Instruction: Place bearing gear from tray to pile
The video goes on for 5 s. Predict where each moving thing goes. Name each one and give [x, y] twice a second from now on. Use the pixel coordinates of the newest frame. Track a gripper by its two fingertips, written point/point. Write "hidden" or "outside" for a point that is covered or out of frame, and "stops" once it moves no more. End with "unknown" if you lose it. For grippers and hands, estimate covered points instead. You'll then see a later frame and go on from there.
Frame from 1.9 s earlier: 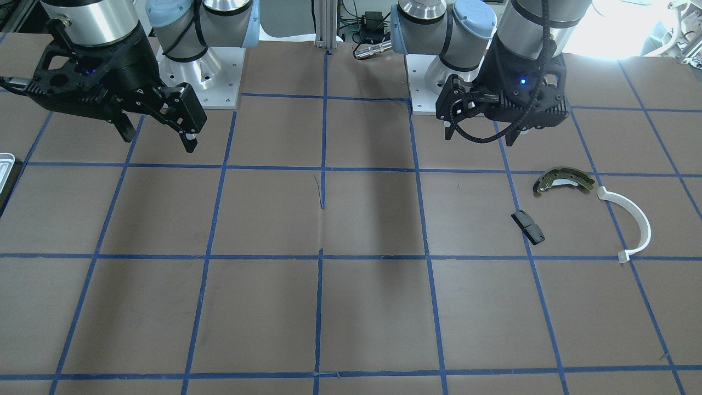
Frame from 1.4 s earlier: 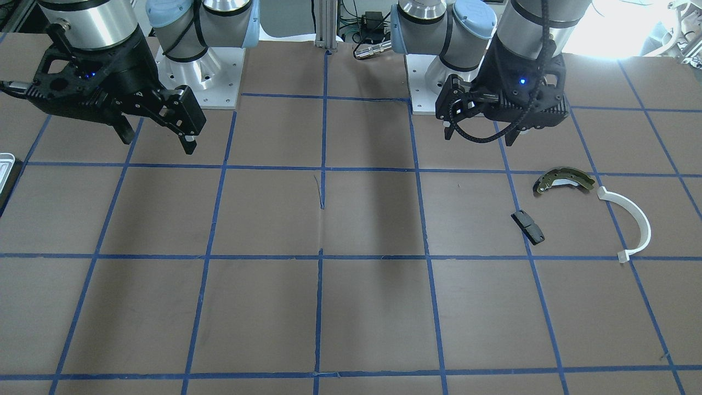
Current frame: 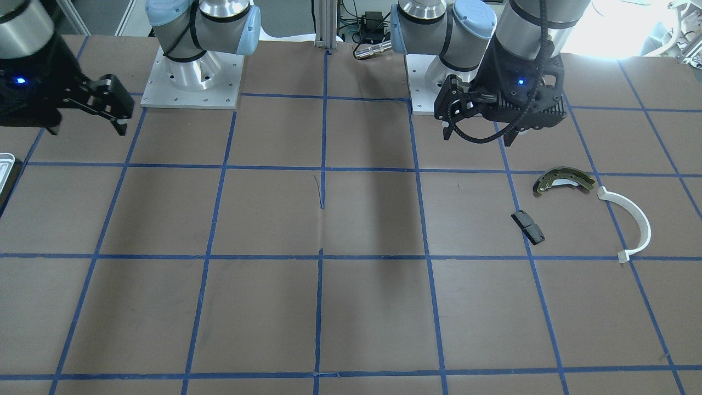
robot's right gripper: [111, 126]/[48, 126] outside outside outside outside outside outside outside outside outside [101, 180]/[89, 181]

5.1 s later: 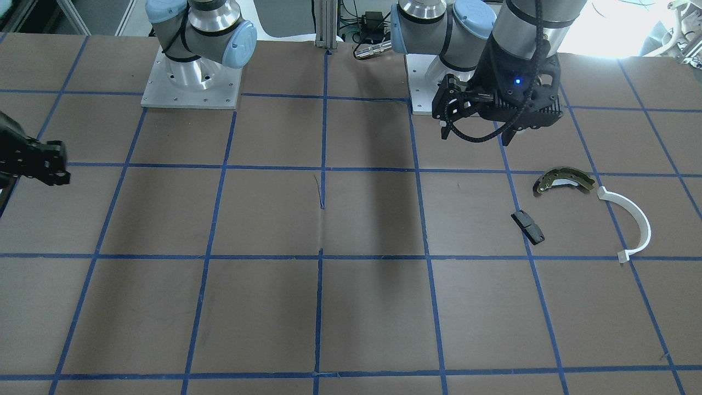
robot's left gripper: [500, 142]/[446, 136] [500, 142]/[446, 136] [501, 142]/[446, 135] [500, 143]/[446, 137] [472, 166]/[421, 162] [382, 220]/[335, 215] [341, 240]/[299, 240] [334, 247]/[295, 247] [327, 250]/[303, 250] [322, 250]/[312, 251] [345, 253]/[335, 254]
robot's right gripper: [118, 182]/[106, 183] [259, 218]/[248, 216] [317, 235]/[307, 234] [321, 242]/[298, 240] [234, 228]/[184, 225] [74, 185]/[16, 188] outside outside outside outside outside

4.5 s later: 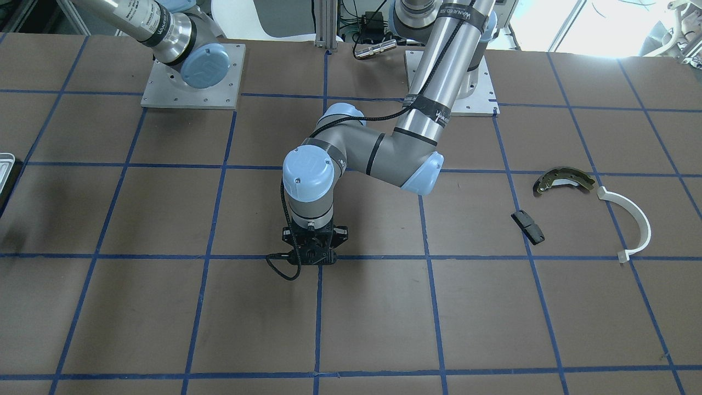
robot's left gripper: [323, 250]/[312, 251] [346, 253]/[336, 254] [439, 248]/[428, 248] [533, 243]/[523, 242] [575, 244]/[565, 243] [589, 242]/[571, 241] [597, 241]/[558, 234] [580, 255]/[542, 246] [582, 267]/[540, 255] [533, 251]/[490, 242] [487, 243]/[447, 238]
robot's right gripper: outside outside outside outside outside outside outside [51, 184]/[42, 191] [144, 202]/[134, 207] [244, 235]/[234, 238] [319, 254]/[308, 255]

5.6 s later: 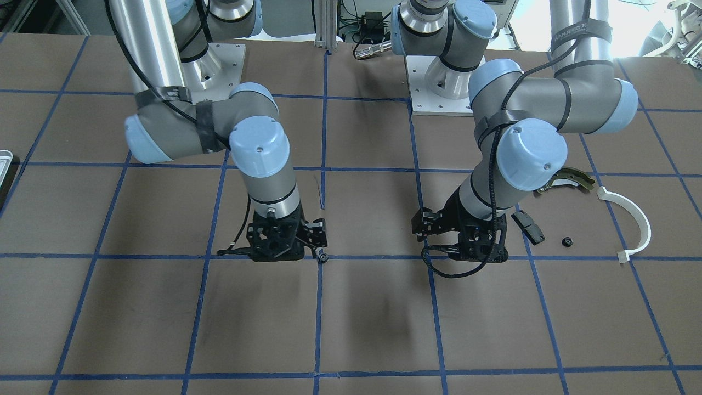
robot's left gripper: [457, 239]/[420, 236] [399, 234]/[362, 234] [344, 239]/[309, 240] [336, 247]/[302, 248] [335, 254]/[303, 255] [330, 257]/[309, 258] [329, 260]/[318, 260] [392, 268]/[382, 268] [507, 256]/[496, 255] [578, 236]/[568, 234] [587, 231]/[578, 229]
robot's right gripper: [313, 252]/[279, 254] [230, 208]/[178, 206] [185, 147]/[125, 142] [194, 130]/[140, 124] [188, 127]/[132, 120] [185, 138]/[128, 131] stops

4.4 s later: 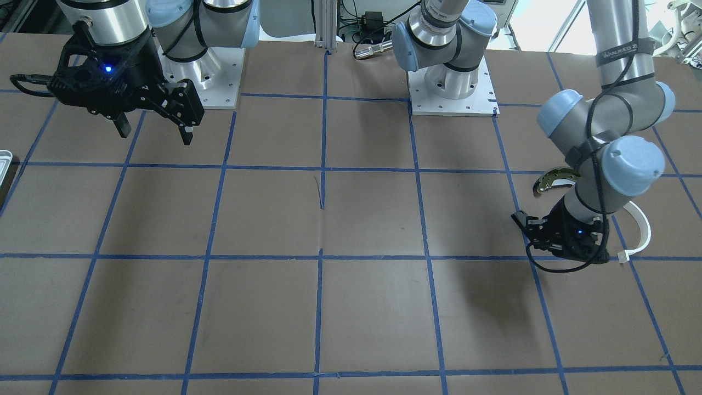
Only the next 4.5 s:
robot's left gripper: [565, 241]/[555, 239] [589, 230]/[579, 228] [585, 236]/[575, 234] [588, 240]/[578, 238] [593, 245]/[574, 241] [596, 245]/[552, 236] [545, 223]/[492, 218] [516, 157]/[462, 151] [507, 136]/[454, 132] [512, 130]/[459, 128]

